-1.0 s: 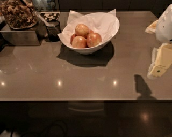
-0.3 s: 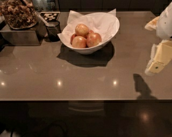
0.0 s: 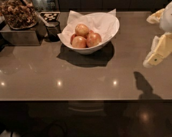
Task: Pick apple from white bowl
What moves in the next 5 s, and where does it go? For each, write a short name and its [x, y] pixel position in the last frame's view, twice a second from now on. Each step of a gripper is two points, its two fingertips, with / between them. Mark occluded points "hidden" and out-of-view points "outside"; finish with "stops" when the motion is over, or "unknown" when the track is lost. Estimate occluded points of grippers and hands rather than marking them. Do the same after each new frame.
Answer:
robot gripper with cream fingers: [146, 64]/[148, 20] [139, 46]/[149, 7] [134, 33]/[150, 0] [123, 29]/[141, 2] [110, 24]/[131, 1] [110, 26]/[132, 2] [99, 31]/[121, 6] [92, 34]/[112, 10] [92, 34]/[112, 10] [89, 37]/[108, 16] [87, 40]/[104, 21]

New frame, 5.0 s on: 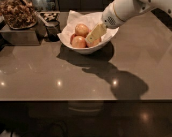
red-yellow apple: [94, 40] [94, 40] [94, 40] [94, 40] [94, 40] [94, 40] [94, 40] [94, 40] [95, 40] [97, 39] [102, 33]
robot gripper with cream fingers: [87, 40]/[104, 21] [86, 41]/[103, 22] [85, 42]/[102, 23] [85, 42]/[101, 24] [84, 43]/[100, 25] [85, 44]/[100, 26] [85, 44]/[100, 28] [86, 45]/[100, 30] [87, 46]/[99, 33] [88, 45]/[99, 33] [93, 38]/[104, 27]

